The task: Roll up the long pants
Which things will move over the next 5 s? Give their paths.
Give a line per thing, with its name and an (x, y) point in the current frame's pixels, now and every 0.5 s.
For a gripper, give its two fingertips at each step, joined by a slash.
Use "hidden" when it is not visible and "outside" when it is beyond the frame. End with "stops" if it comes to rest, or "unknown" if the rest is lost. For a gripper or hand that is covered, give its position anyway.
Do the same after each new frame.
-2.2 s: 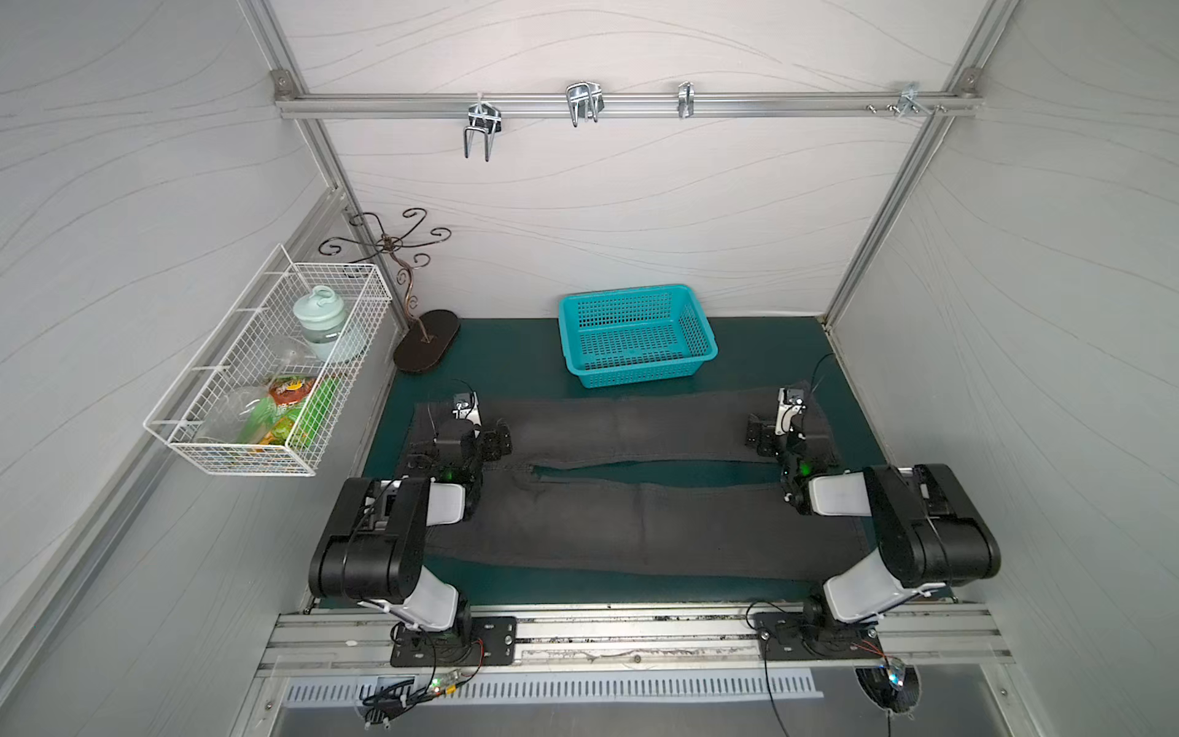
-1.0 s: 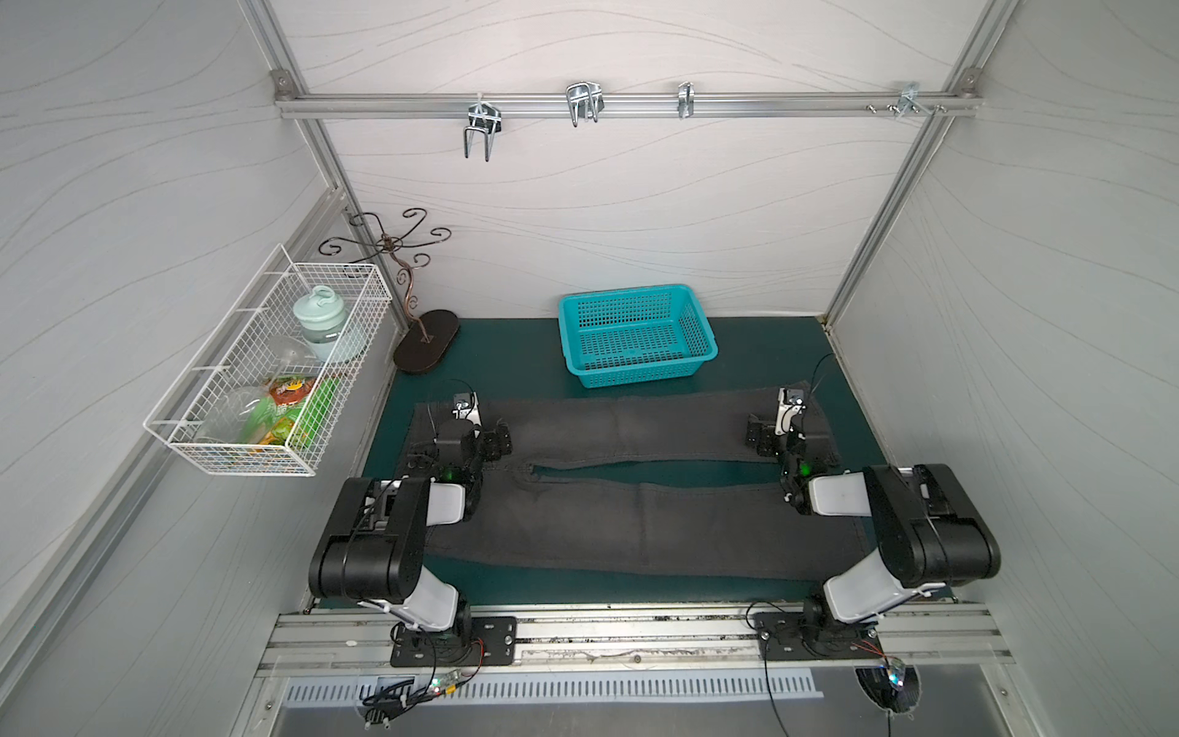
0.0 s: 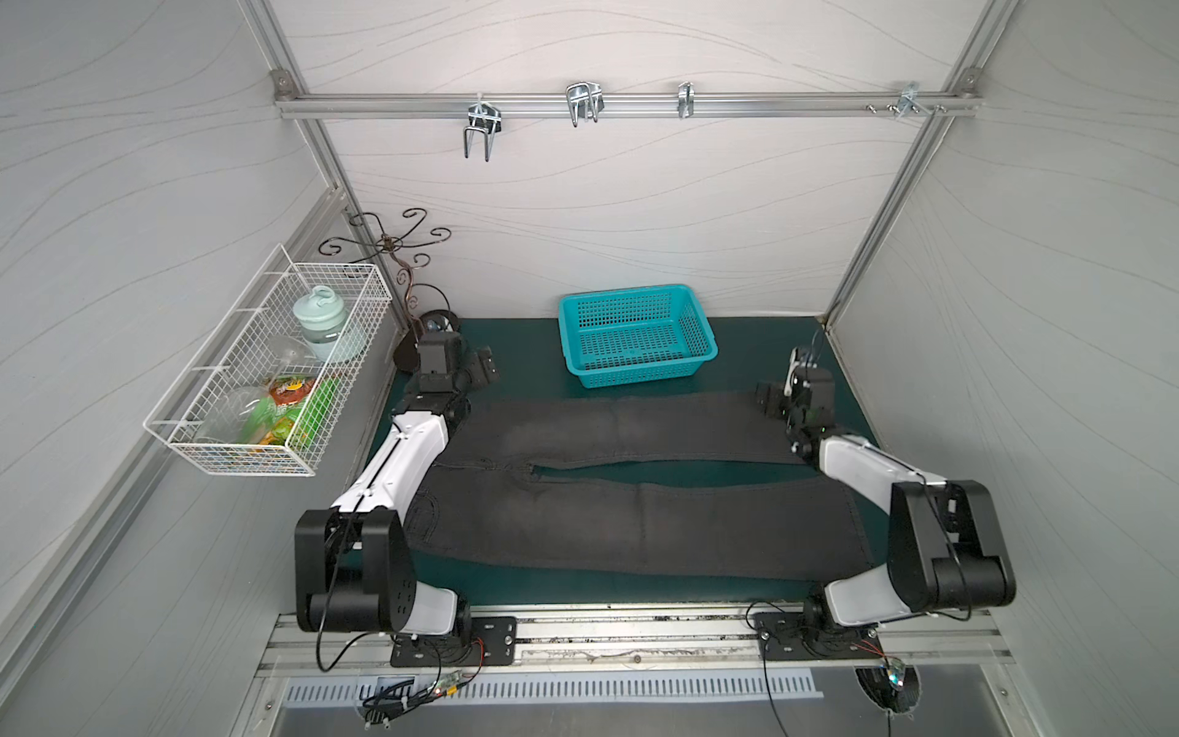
robot's left gripper: (441, 370)/(485, 356) (450, 404)/(484, 372) (477, 413)/(487, 395) (480, 396)/(490, 377) (483, 411)/(493, 393) (486, 416)/(495, 400) (488, 411)/(496, 394) (490, 407)/(499, 387) (493, 401)/(495, 393) stops
robot's right gripper: (762, 385)/(806, 391) (776, 351)/(819, 365) (762, 355)/(802, 370) (761, 357)/(801, 372) (759, 361)/(799, 375) (759, 361)/(800, 374) (750, 362)/(790, 373) (747, 361)/(787, 372) (747, 359)/(787, 370) (765, 354)/(802, 373) (764, 356)/(801, 375)

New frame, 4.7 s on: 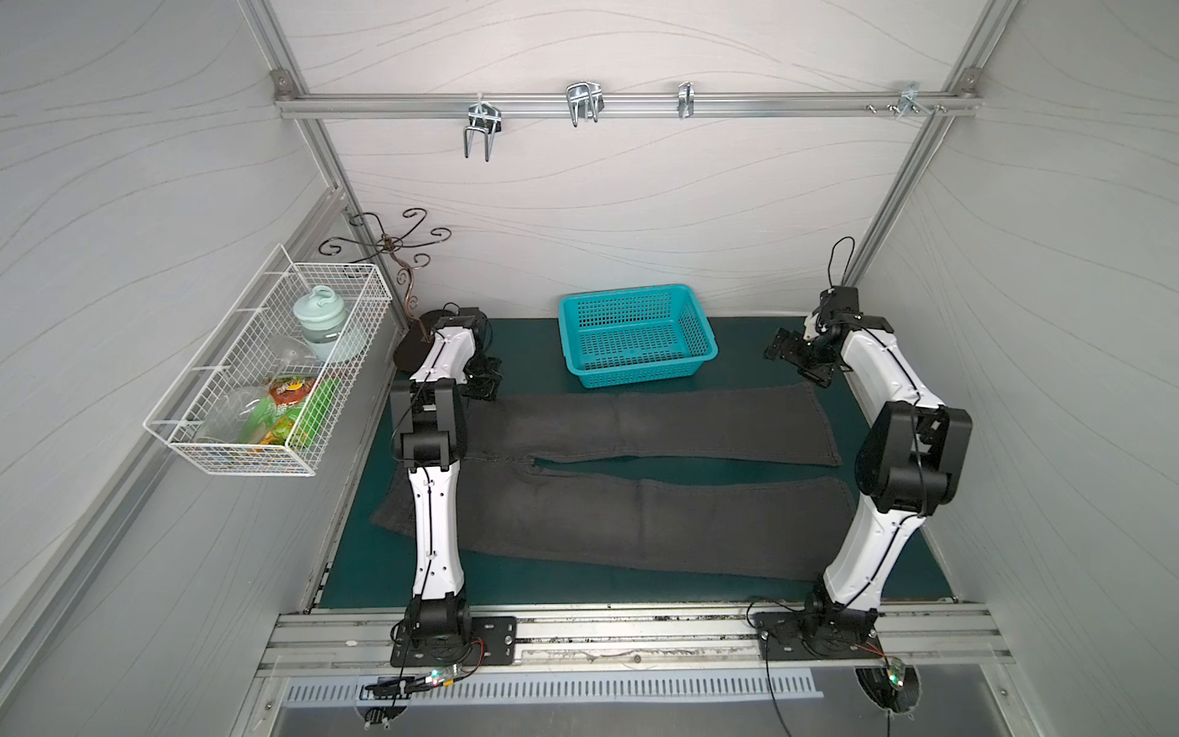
dark gray long pants: (617, 481) (617, 481) (617, 481) (617, 481) (617, 481) (620, 479) (624, 474) (628, 474) (635, 486) (642, 497) (643, 514)
robot's left gripper: (495, 399)/(495, 398) (495, 399)/(496, 398) (496, 399)/(496, 398) (496, 399)/(496, 398) (496, 399)/(496, 398) (498, 395)/(498, 394) (499, 378)/(499, 377) (485, 379)/(486, 377) (471, 418)/(472, 417) (461, 464)/(462, 463) (443, 484)/(444, 482)
robot's right gripper: (764, 355)/(800, 375) (761, 353)/(796, 372) (780, 376)/(800, 389) (778, 380)/(798, 393) (790, 385)/(795, 389) (799, 389)/(800, 389) (817, 380)/(818, 380) (827, 403)/(828, 403) (841, 431)/(843, 431) (849, 465)/(850, 466) (862, 486)/(863, 487)

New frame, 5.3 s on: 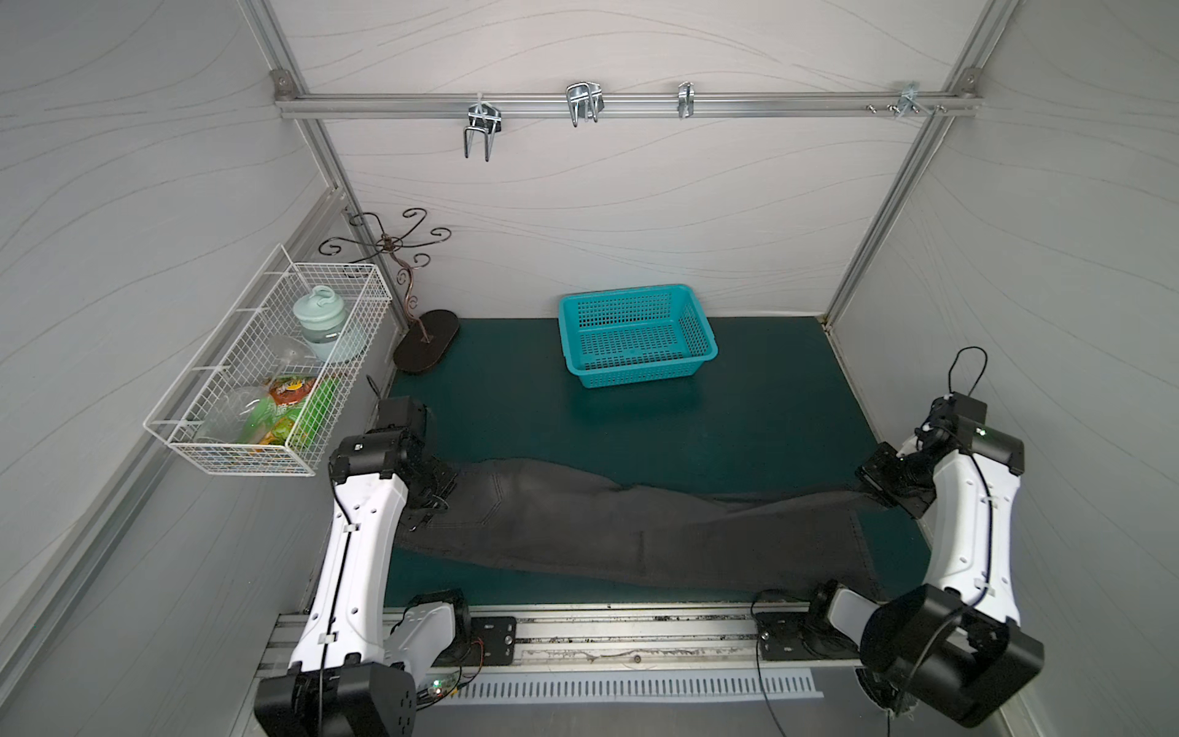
dark gray long pants: (641, 527) (641, 528) (641, 529) (640, 530) (632, 499) (624, 452) (628, 429) stops
robot's left gripper: (429, 513)/(442, 496) (430, 516)/(442, 498) (467, 482)/(467, 481) (476, 496)/(476, 495) (489, 497)/(490, 497) (507, 445)/(507, 445) (514, 424)/(528, 408) (502, 487)/(515, 471) (503, 483)/(515, 469) (505, 479)/(506, 478) (500, 480)/(501, 479)
robot's right gripper: (862, 490)/(863, 491) (856, 474)/(862, 481) (763, 488)/(763, 488) (742, 527)/(742, 527) (740, 522)/(740, 523) (734, 418)/(735, 419) (733, 401)/(734, 401) (742, 401)/(746, 403) (742, 398)/(745, 399) (736, 396)/(737, 397) (742, 405)/(742, 405)

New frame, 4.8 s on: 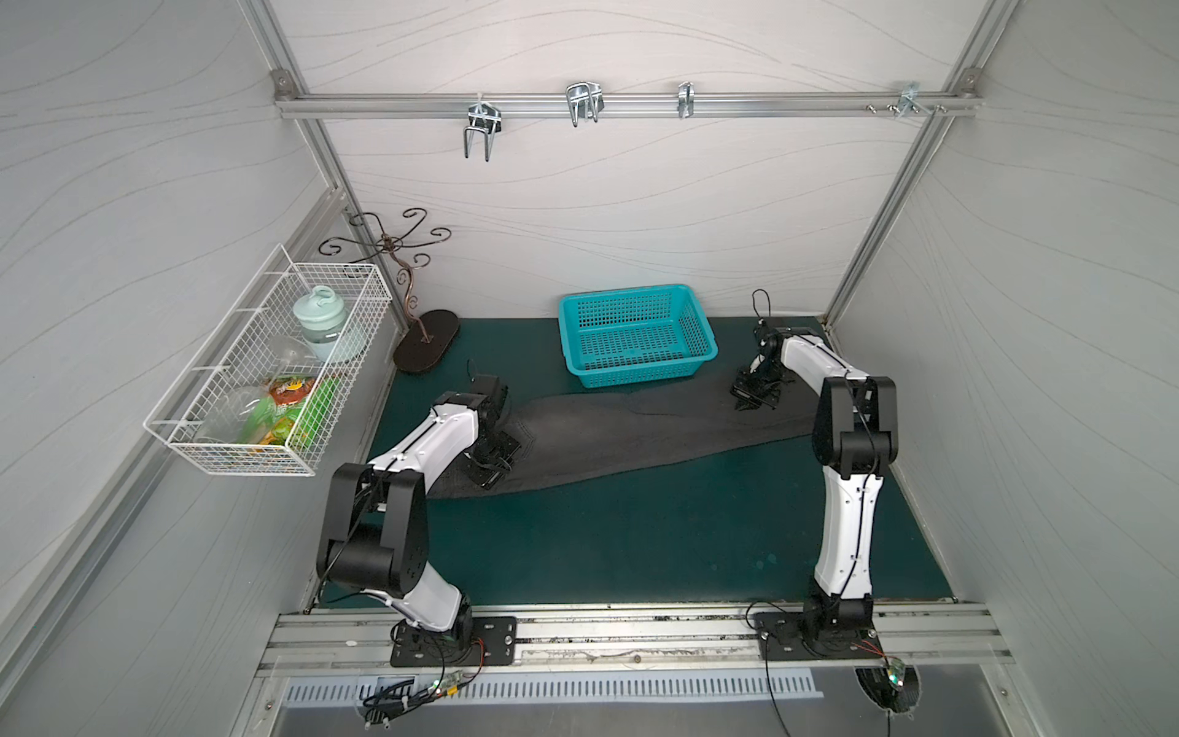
robot's left gripper: (503, 477)/(503, 477) (492, 488)/(493, 488) (493, 502)/(494, 501) (491, 499)/(492, 498) (532, 472)/(532, 471) (534, 473)/(535, 473) (531, 466)/(532, 465) (541, 458)/(541, 457) (542, 473)/(542, 472) (519, 459)/(519, 458) (531, 452)/(540, 445)
robot's right gripper: (737, 408)/(738, 408) (744, 404)/(745, 404) (745, 404)/(746, 404) (760, 403)/(761, 403) (696, 417)/(696, 417) (724, 426)/(724, 426) (796, 413)/(796, 413) (774, 398)/(774, 398) (792, 414)/(792, 414) (803, 432)/(804, 433) (798, 408)/(818, 426)

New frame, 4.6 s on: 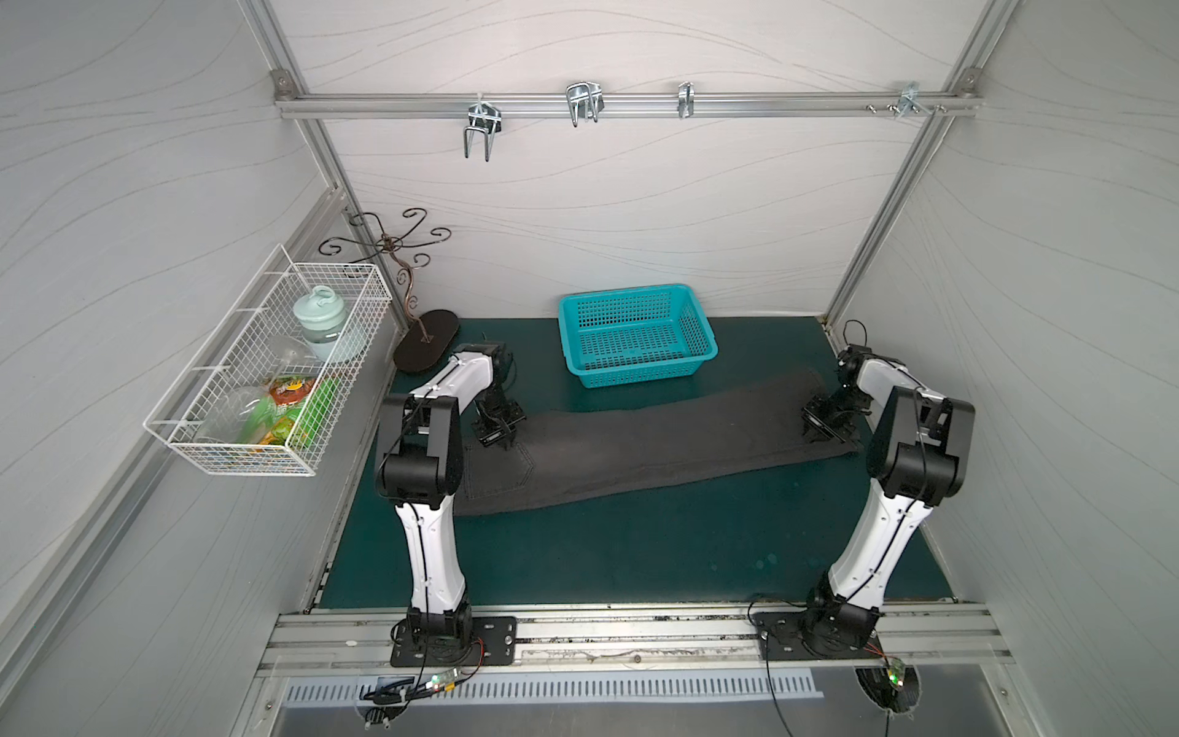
robot's left gripper: (509, 449)/(510, 449) (545, 453)/(548, 451) (559, 466)/(566, 460) (587, 466)/(593, 463) (583, 478)/(588, 476) (561, 448)/(563, 448) (551, 444)/(552, 443) (552, 441)/(553, 441) (555, 436)/(556, 436) (552, 445)/(553, 444) (575, 440)/(575, 440)
robot's right gripper: (805, 436)/(811, 440) (792, 414)/(811, 432) (775, 435)/(789, 450) (771, 437)/(784, 451) (775, 434)/(789, 450) (815, 442)/(837, 466) (827, 450)/(848, 477) (827, 435)/(847, 464) (833, 425)/(842, 441) (831, 423)/(832, 425) (841, 400)/(842, 403)

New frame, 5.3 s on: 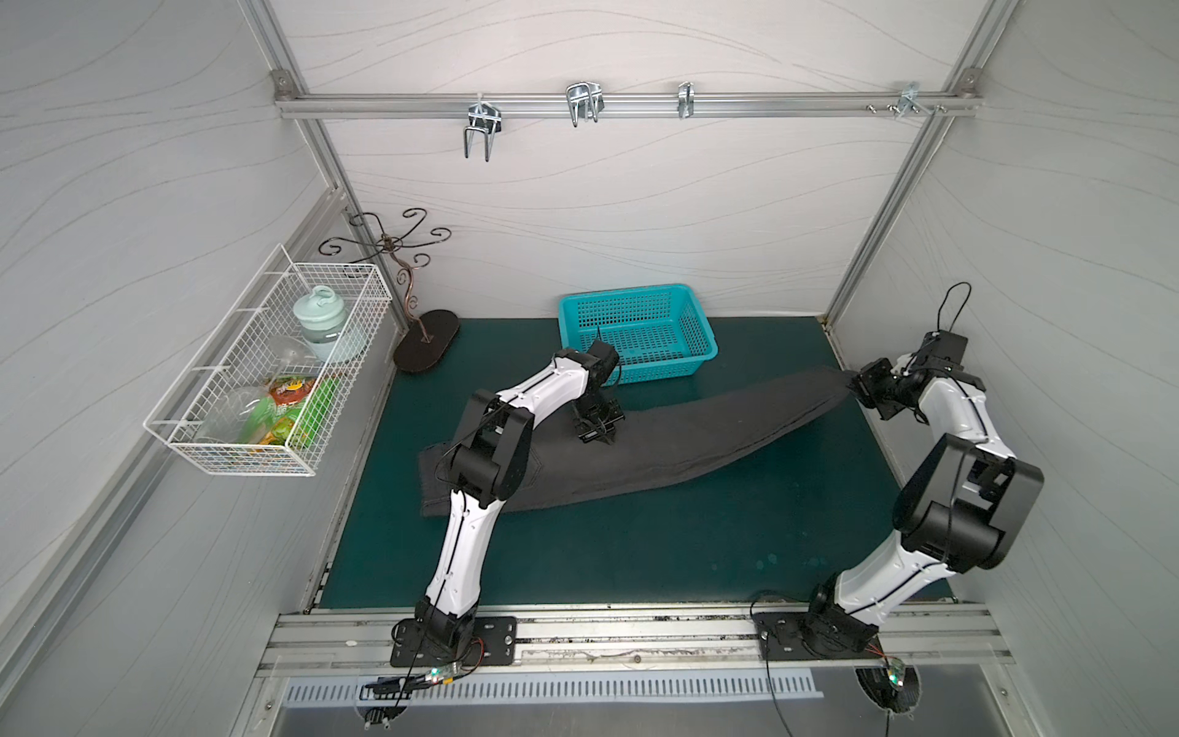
dark gray long pants: (630, 448) (638, 449) (632, 445) (613, 442) (597, 443) (605, 439) (653, 426) (659, 420) (646, 428) (637, 435) (634, 441)
robot's left gripper: (612, 442)/(613, 441) (656, 441)/(656, 441) (666, 448)/(667, 448) (612, 437)/(613, 436) (528, 471)/(529, 470) (524, 474)/(524, 474) (566, 455)/(567, 455) (591, 450)/(592, 450) (545, 420)/(546, 419) (518, 441)/(518, 440) (510, 444)/(511, 444)
robot's right gripper: (849, 385)/(850, 387) (863, 359)/(864, 362) (789, 325)/(790, 327) (727, 307)/(728, 308) (702, 303)/(703, 305) (657, 319)/(658, 320) (702, 302)/(703, 304) (672, 309)/(674, 310) (621, 332)/(622, 333) (576, 372)/(578, 373) (553, 432)/(554, 433)

